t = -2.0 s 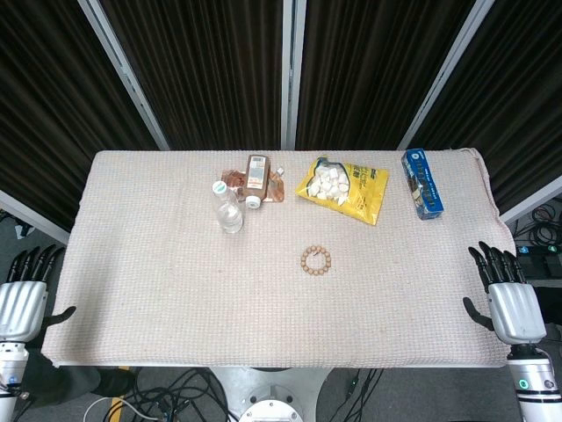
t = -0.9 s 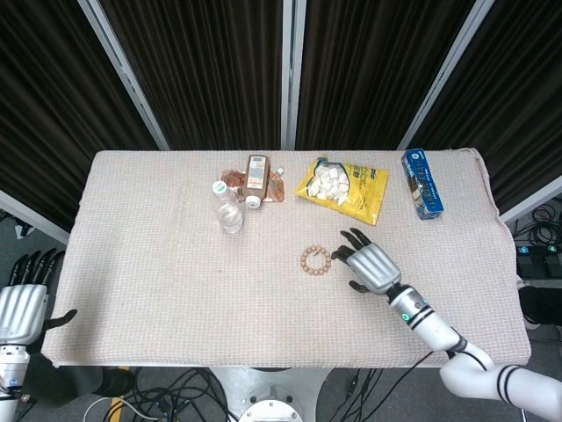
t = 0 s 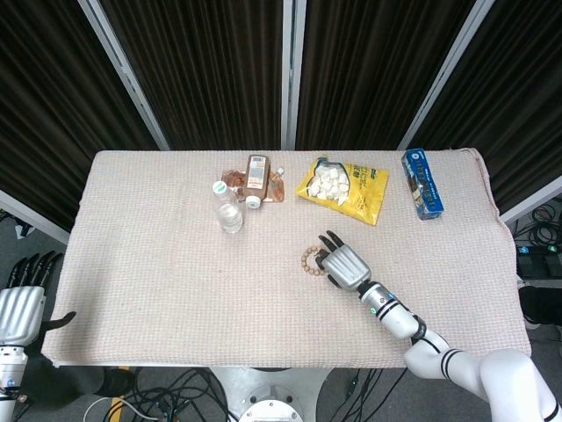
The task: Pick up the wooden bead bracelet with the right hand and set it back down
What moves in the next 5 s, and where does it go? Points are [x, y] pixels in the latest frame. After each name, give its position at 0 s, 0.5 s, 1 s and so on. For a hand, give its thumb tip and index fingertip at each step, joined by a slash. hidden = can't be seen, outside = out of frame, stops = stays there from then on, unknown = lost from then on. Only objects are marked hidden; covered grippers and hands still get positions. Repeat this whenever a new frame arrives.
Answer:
wooden bead bracelet: [315, 260] [326, 264] [326, 262] [331, 256] [335, 261] [328, 269] [336, 259] [352, 246] [361, 240] [366, 237] [367, 236]
left robot hand: [75, 313]/[62, 254] [76, 313]/[64, 254] [84, 310]/[74, 251] [88, 309]/[79, 250] [89, 309]/[81, 250] [89, 309]/[81, 250] [90, 307]/[82, 249] [91, 307]/[84, 248] stops
right robot hand: [328, 275]/[320, 266] [331, 267]/[326, 261] [335, 268]/[330, 265] [358, 248]/[332, 262] [362, 245]/[335, 271] [324, 254]/[327, 285] [339, 247]/[335, 276] [376, 231]/[351, 254] [385, 224]/[360, 245] [384, 224]/[367, 242] [381, 225]/[370, 242]

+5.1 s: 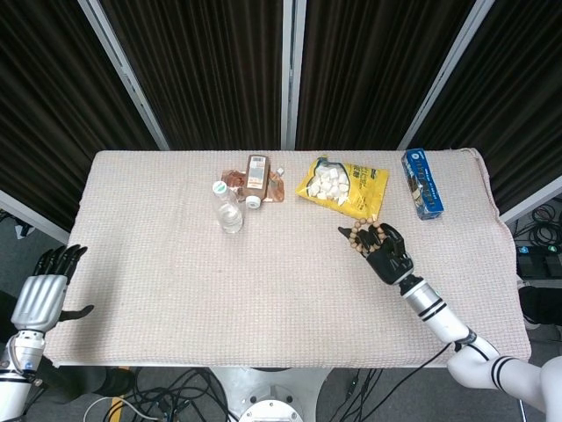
wooden bead bracelet: [367, 236] [365, 229] [363, 226] [358, 225] [350, 229] [342, 232] [335, 235] [332, 237] [333, 239] [330, 239] [327, 239]
right robot hand: [381, 225]/[371, 242] [378, 222]/[366, 237] [372, 221]/[363, 235] [355, 215]/[347, 231] [333, 210]/[325, 231] [329, 224]/[321, 242] [329, 232]/[316, 248] [327, 232]/[314, 250] [327, 235]/[317, 255] [333, 243]/[311, 252] [328, 245]/[305, 250]

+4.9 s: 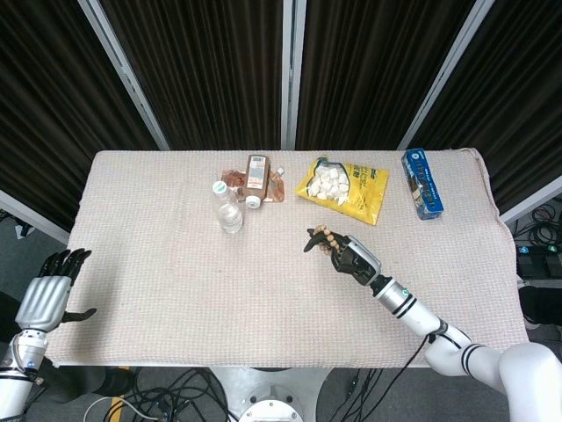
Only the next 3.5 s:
wooden bead bracelet: [327, 240] [328, 237] [332, 242] [325, 249] [319, 253] [328, 257] [344, 296] [345, 305]
right robot hand: [333, 250]/[305, 251] [311, 226]/[305, 249] [317, 228]/[309, 248] [317, 283]/[313, 255] [319, 298]/[316, 258] [324, 288]/[324, 258] [332, 285]/[345, 270] [346, 283]/[358, 253]

